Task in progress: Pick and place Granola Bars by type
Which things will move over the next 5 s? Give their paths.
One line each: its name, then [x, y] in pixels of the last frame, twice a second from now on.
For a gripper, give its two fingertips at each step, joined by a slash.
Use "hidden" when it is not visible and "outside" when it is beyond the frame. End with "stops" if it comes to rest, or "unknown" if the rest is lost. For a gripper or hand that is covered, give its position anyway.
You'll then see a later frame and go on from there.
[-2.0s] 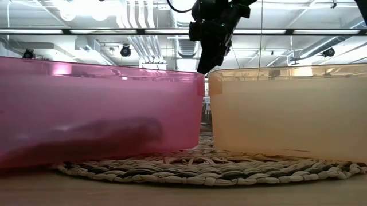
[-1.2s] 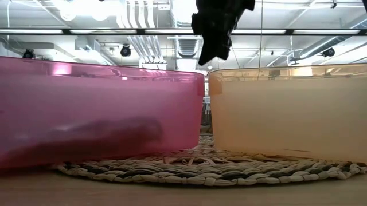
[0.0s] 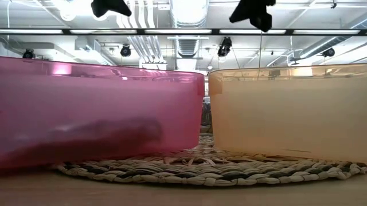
robot's left gripper: [130, 15]/[130, 15] [120, 27]/[120, 25] [115, 50]/[113, 47] [118, 79]/[115, 77] [112, 98]/[108, 95] [105, 121]/[99, 120] [111, 122]/[105, 123] [110, 128]/[104, 129] [108, 133]/[102, 134] [105, 133]/[102, 134] [102, 133]/[100, 133]
robot's right gripper: [230, 21]/[230, 21] [234, 34]/[234, 34] [232, 28]/[232, 28] stops

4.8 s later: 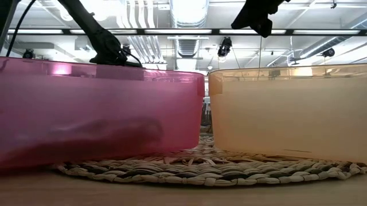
red and green granola bar: hidden hidden hidden hidden [113, 27] [93, 2] hidden [67, 48] [61, 87] [57, 117] hidden
robot's left gripper: [103, 133]/[100, 134] [103, 124]/[101, 124] [107, 90]/[105, 89] [128, 46]/[126, 44] [121, 20]/[120, 16] outside outside [88, 33]/[91, 25] [76, 38]/[79, 30] [75, 45]/[81, 24] [73, 38]/[77, 18]

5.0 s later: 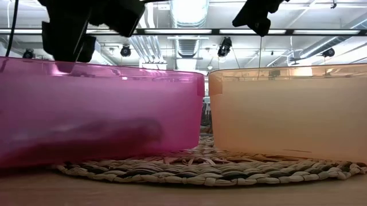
robot's left gripper: [73, 38]/[77, 18] outside outside outside stops
robot's right gripper: [233, 25]/[233, 25] [233, 25]/[233, 25] [231, 14]/[231, 14] [242, 36]/[242, 36] [257, 44]/[257, 44] [250, 75]/[250, 76] [248, 98]/[248, 98] [245, 114]/[245, 114] [240, 126]/[240, 126] [251, 129]/[251, 129] [255, 113]/[255, 113]

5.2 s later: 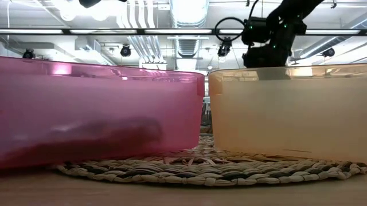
robot's right gripper: [259, 99]/[259, 99] [260, 96]/[260, 97] [260, 97]/[263, 99] [260, 99]/[263, 101] [266, 117]/[266, 118] [266, 128]/[266, 129] [265, 132]/[265, 132] [266, 134]/[266, 134] [268, 124]/[268, 124] [257, 86]/[257, 87] [254, 65]/[255, 66]

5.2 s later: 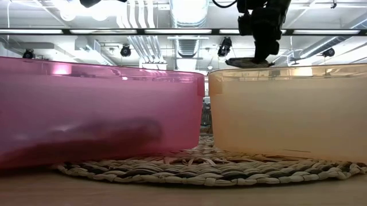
brown granola bar: [249, 63] [248, 58] [246, 51] [229, 44] [224, 43] [223, 41] [247, 36] [276, 30] [300, 27] [306, 51] [324, 136]
robot's right gripper: [256, 64]/[256, 65] [256, 62]/[256, 64] [254, 51]/[254, 53] [236, 43]/[236, 45] [231, 44]/[231, 46] [231, 42]/[231, 44] [245, 15]/[245, 19] outside [308, 20]/[307, 26] [310, 19]/[309, 31] [304, 19]/[302, 39]

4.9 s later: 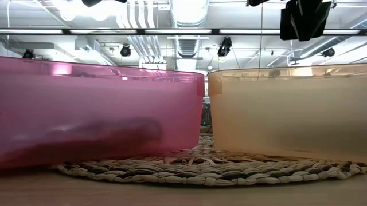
robot's left gripper: outside outside outside outside outside outside outside [129, 3]/[129, 3] [129, 7]/[129, 7] [137, 17]/[137, 17] [138, 40]/[138, 40]
robot's right gripper: [305, 18]/[303, 38] [273, 10]/[273, 16] [260, 21]/[260, 21] [253, 24]/[253, 24] [252, 23]/[252, 23] [252, 19]/[252, 19] [241, 12]/[241, 12] [236, 28]/[236, 28] [236, 32]/[236, 32] [234, 44]/[234, 44] [234, 46]/[234, 46]

